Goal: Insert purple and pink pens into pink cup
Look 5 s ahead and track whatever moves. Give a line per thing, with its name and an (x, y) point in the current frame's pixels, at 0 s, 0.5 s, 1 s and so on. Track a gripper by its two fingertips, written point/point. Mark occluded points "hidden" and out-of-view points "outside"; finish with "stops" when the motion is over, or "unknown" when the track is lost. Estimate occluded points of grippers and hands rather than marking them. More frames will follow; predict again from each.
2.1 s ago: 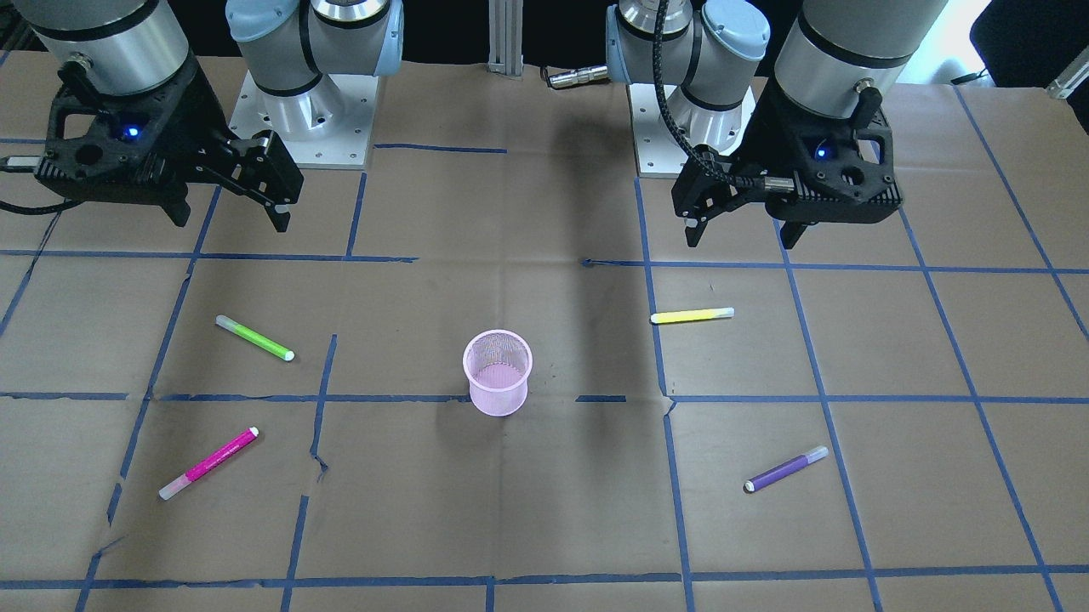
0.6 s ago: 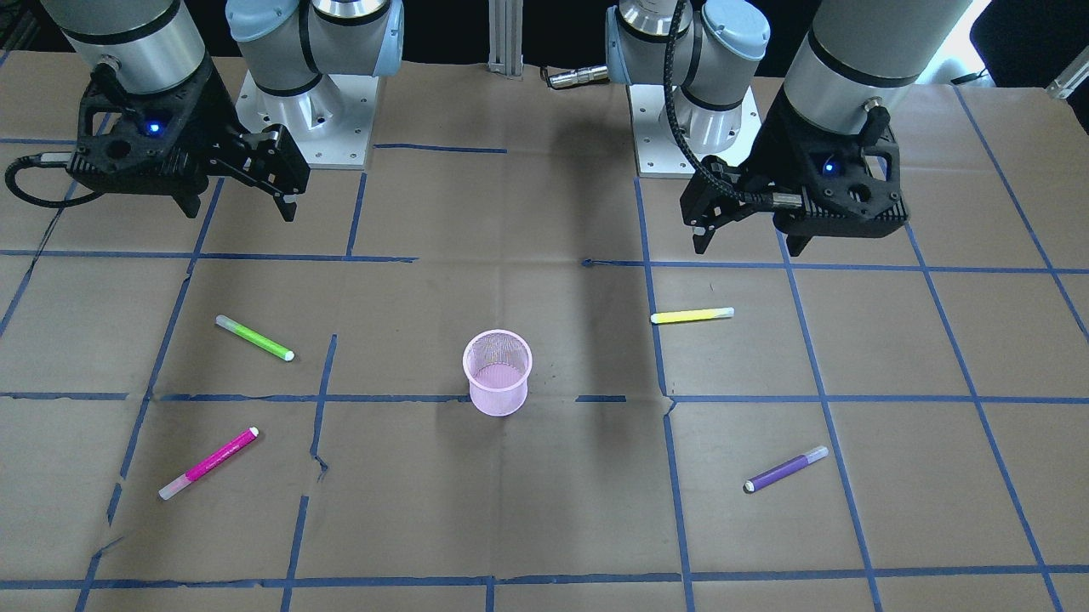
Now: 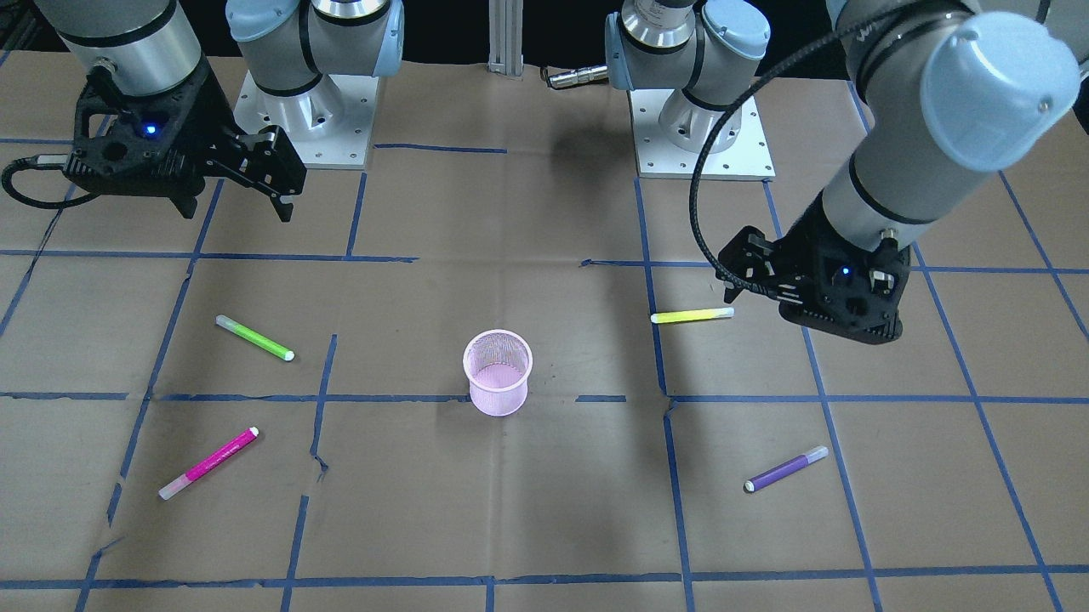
robot's left gripper: (809, 315)/(730, 294) (831, 377)/(759, 336) (844, 421)/(782, 371) (803, 479)/(763, 418) (767, 513)/(740, 449) (775, 523)/(755, 459) (772, 519)/(753, 456) (774, 513)/(750, 454) (773, 509)/(752, 457) (766, 492)/(760, 478) (766, 490)/(761, 478)
robot's right gripper: (285, 216)/(197, 213) (244, 222)/(153, 223) (175, 261)/(77, 281) (159, 303)/(75, 358) (147, 296)/(112, 367) (167, 308)/(162, 374) (152, 324)/(150, 387) (133, 352)/(132, 415) (152, 397)/(161, 459) (178, 417)/(193, 476) (185, 424)/(199, 482)

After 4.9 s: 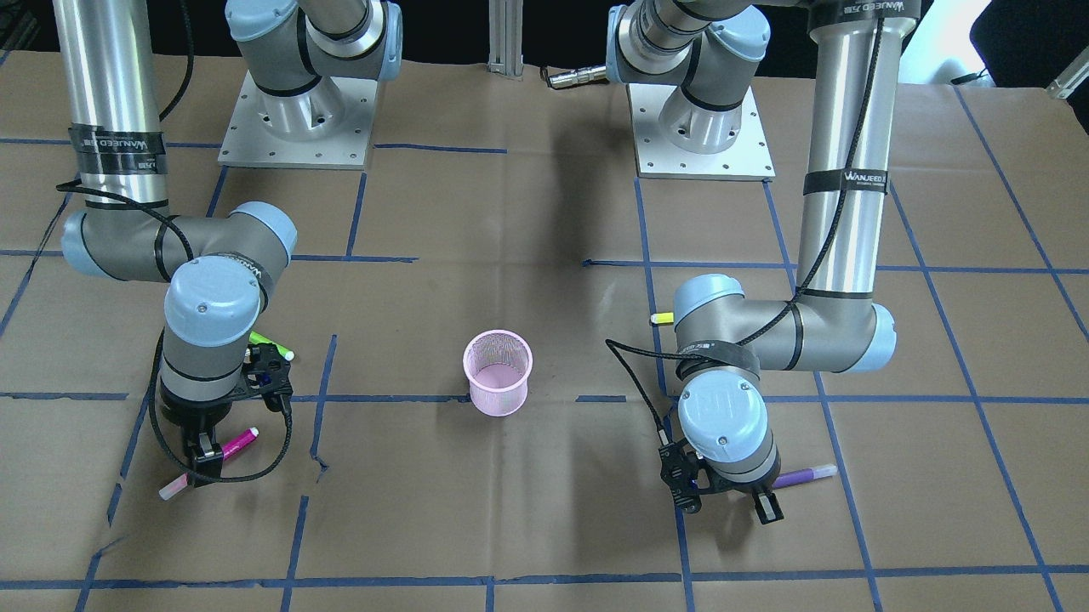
purple pen: (793, 479) (755, 450) (718, 420) (646, 394) (574, 368) (510, 345) (495, 342) (493, 345) (492, 350) (493, 361) (493, 372)
pink pen: (209, 462) (209, 462) (209, 462) (208, 462) (206, 461) (200, 460) (174, 454) (159, 409) (155, 360) (178, 300) (201, 240)
robot's left gripper: (765, 491)/(761, 479) (751, 481)/(746, 469) (695, 437)/(687, 424) (642, 404)/(631, 392) (547, 384)/(535, 373) (496, 372)/(485, 362) (483, 364)/(473, 355) (479, 366)/(470, 357) (492, 377)/(481, 366) (516, 390)/(471, 352) (537, 375)/(475, 326)
robot's right gripper: (182, 421)/(196, 479) (201, 432)/(217, 488) (209, 430)/(225, 479) (209, 439)/(219, 473) (209, 452)/(213, 463) (205, 453)/(208, 463) (178, 446)/(181, 457) (149, 398)/(151, 409) (180, 337)/(175, 347) (201, 273)/(192, 284) (239, 228)/(230, 240)

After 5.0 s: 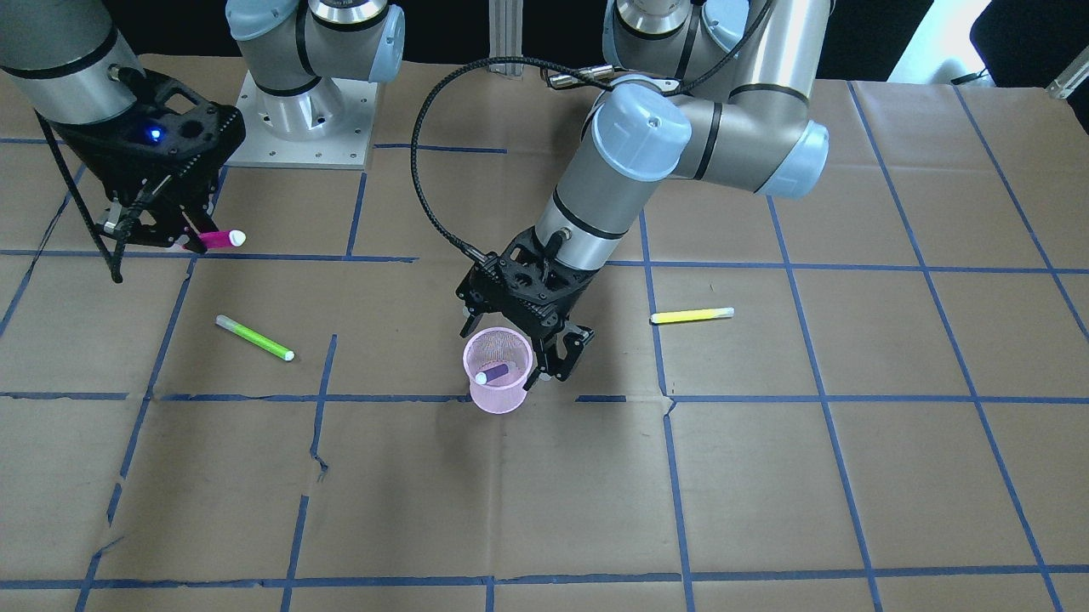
pink pen: (201, 240) (236, 238) (282, 237) (357, 239) (413, 275) (463, 313) (488, 341) (503, 359) (506, 362) stops
robot's left gripper: (537, 375)/(475, 326) (643, 312)/(567, 272) (744, 260)/(658, 244) (787, 241)/(705, 237) stops
robot's right gripper: (239, 228)/(230, 240) (261, 230)/(253, 243) (280, 234)/(272, 246) (360, 236)/(353, 249) (443, 259)/(436, 272) (469, 313)/(461, 325) (505, 359)/(497, 370) (506, 337)/(499, 348) (504, 333)/(496, 344) (510, 312)/(477, 359) (506, 309)/(459, 370)

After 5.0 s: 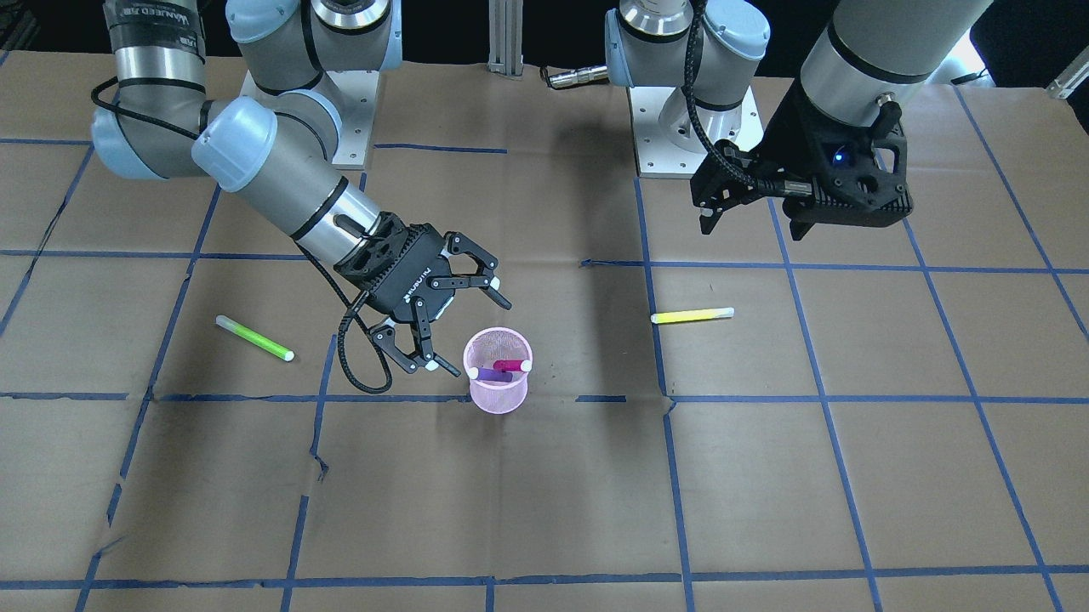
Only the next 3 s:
robot's right gripper: (506, 309)/(459, 370) (462, 301)/(404, 354) (377, 285)/(302, 310) (300, 240)/(221, 234) (292, 206)/(207, 189) (282, 207)/(193, 189) (289, 218)/(197, 206)

